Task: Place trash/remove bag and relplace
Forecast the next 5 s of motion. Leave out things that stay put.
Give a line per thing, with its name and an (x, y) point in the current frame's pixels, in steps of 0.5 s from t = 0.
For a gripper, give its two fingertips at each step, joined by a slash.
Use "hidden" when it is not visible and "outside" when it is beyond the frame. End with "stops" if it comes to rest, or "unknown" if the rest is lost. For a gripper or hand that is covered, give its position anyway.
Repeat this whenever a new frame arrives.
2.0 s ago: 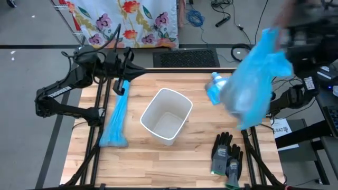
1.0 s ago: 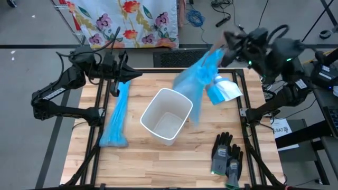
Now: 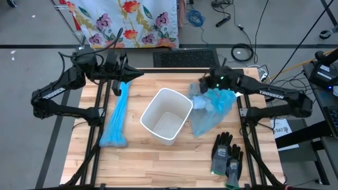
filled blue trash bag: (210, 109) (209, 110) (209, 106) (209, 102) stops
robot's left gripper: (143, 73)/(143, 73) (145, 76)/(145, 76) (147, 75)/(147, 75) (148, 74)/(148, 74) (148, 73)/(148, 74) (148, 77)/(148, 77) (136, 85)/(136, 85) (126, 102)/(126, 102) (123, 117)/(125, 117) (121, 113)/(127, 115) (115, 116)/(122, 118)
robot's right gripper: (199, 80)/(199, 80) (197, 87)/(197, 87) (201, 97)/(201, 97) (196, 87)/(196, 87) (199, 88)/(203, 87) (208, 78)/(213, 76) (214, 84)/(218, 82) (215, 91)/(219, 88) (207, 96)/(211, 93) stops

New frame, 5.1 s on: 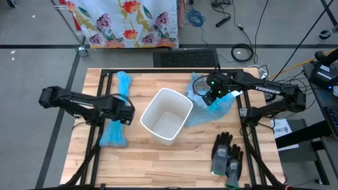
empty blue trash bag: (117, 115) (120, 115) (125, 118) (126, 99) (128, 79) (128, 57) (146, 56) (174, 70) (184, 81) (179, 80) (185, 81)
robot's left gripper: (115, 117)/(122, 120) (119, 128)/(125, 130) (125, 128)/(125, 128) (119, 111)/(119, 111) (119, 97)/(119, 97) (122, 73)/(123, 73) (142, 58)/(142, 58) (173, 56)/(172, 56) (182, 62)/(182, 61) (179, 63)/(179, 63) (185, 63)/(185, 63)
robot's right gripper: (206, 98)/(210, 95) (206, 100)/(210, 96) (206, 100)/(210, 97) (204, 99)/(207, 95) (196, 96)/(199, 92) (191, 76)/(194, 71) (185, 83)/(187, 75) (183, 72)/(187, 65) (194, 74)/(199, 67) (195, 78)/(200, 72) (194, 75)/(199, 69)

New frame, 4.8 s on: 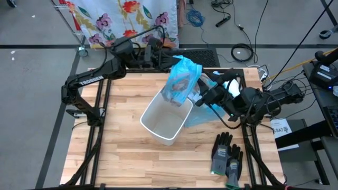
empty blue trash bag: (182, 80) (190, 84) (189, 80) (190, 80) (198, 76) (207, 70) (209, 86) (187, 105) (171, 111) (166, 115) (162, 116)
robot's left gripper: (182, 63)/(182, 63) (191, 72)/(191, 72) (192, 66)/(192, 66) (192, 64)/(191, 64) (182, 58)/(181, 59) (157, 53)/(158, 56) (130, 55)/(132, 59) (123, 62)/(125, 66) (125, 69)/(127, 74) (126, 78)/(127, 83) (138, 97)/(137, 104)
robot's right gripper: (196, 76)/(202, 69) (192, 70)/(197, 63) (193, 68)/(193, 68) (196, 66)/(196, 66) (202, 62)/(202, 62) (218, 54)/(218, 54) (216, 70)/(216, 70) (193, 88)/(193, 88) (170, 100)/(170, 100) (162, 106)/(162, 106) (164, 112)/(167, 109)

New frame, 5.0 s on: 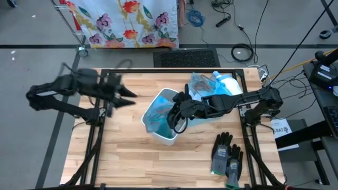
empty blue trash bag: (162, 116) (162, 115) (164, 114) (163, 113) (163, 112) (158, 106) (160, 104) (162, 102) (161, 98) (157, 98) (152, 97)
robot's left gripper: (138, 97)/(137, 104) (150, 98)/(149, 105) (153, 105)/(152, 112) (158, 104)/(158, 111) (157, 102)/(157, 102) (151, 88)/(151, 88) (152, 84)/(152, 84) (154, 97)/(154, 97) (151, 87)/(151, 87) (154, 82)/(154, 82) (149, 71)/(149, 72)
robot's right gripper: (164, 112)/(167, 109) (167, 109)/(170, 105) (168, 106)/(172, 101) (168, 108)/(171, 104) (170, 113)/(172, 108) (168, 108)/(169, 104) (157, 102)/(157, 102) (168, 78)/(168, 78) (179, 75)/(179, 75) (169, 89)/(169, 89) (156, 109)/(156, 109)

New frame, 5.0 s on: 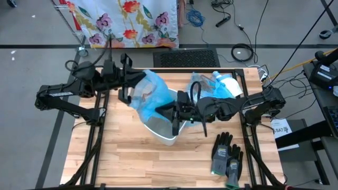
empty blue trash bag: (152, 97) (161, 103) (165, 105) (166, 105) (167, 102) (169, 99) (170, 103) (170, 97) (168, 98) (166, 97) (164, 95)
robot's left gripper: (149, 71)/(149, 72) (156, 85)/(156, 85) (161, 88)/(161, 88) (159, 87)/(160, 89) (152, 84)/(153, 93) (145, 89)/(146, 97) (156, 87)/(158, 95) (155, 73)/(159, 80) (157, 68)/(162, 75) (165, 68)/(166, 75) (164, 65)/(165, 72)
robot's right gripper: (156, 109)/(156, 109) (164, 99)/(164, 99) (161, 87)/(161, 87) (161, 94)/(161, 94) (166, 87)/(166, 87) (173, 86)/(173, 86) (171, 98)/(171, 98) (179, 105)/(179, 105) (172, 92)/(172, 92) (163, 85)/(163, 85) (182, 88)/(182, 88)

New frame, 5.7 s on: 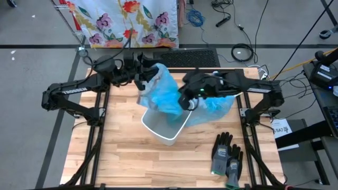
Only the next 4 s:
empty blue trash bag: (161, 92) (151, 94) (165, 99) (168, 102) (169, 107) (170, 111) (170, 113) (169, 115) (168, 116)
robot's left gripper: (163, 61)/(163, 68) (159, 55)/(159, 61) (171, 70)/(173, 76) (180, 77)/(182, 82) (174, 74)/(176, 79) (165, 79)/(168, 85) (161, 84)/(163, 90) (152, 83)/(152, 90) (149, 97)/(148, 104)
robot's right gripper: (179, 91)/(179, 91) (162, 105)/(162, 105) (179, 91)/(179, 91) (175, 90)/(175, 90) (177, 92)/(177, 92) (188, 103)/(188, 103) (186, 98)/(186, 98) (189, 99)/(189, 99) (177, 118)/(177, 118)

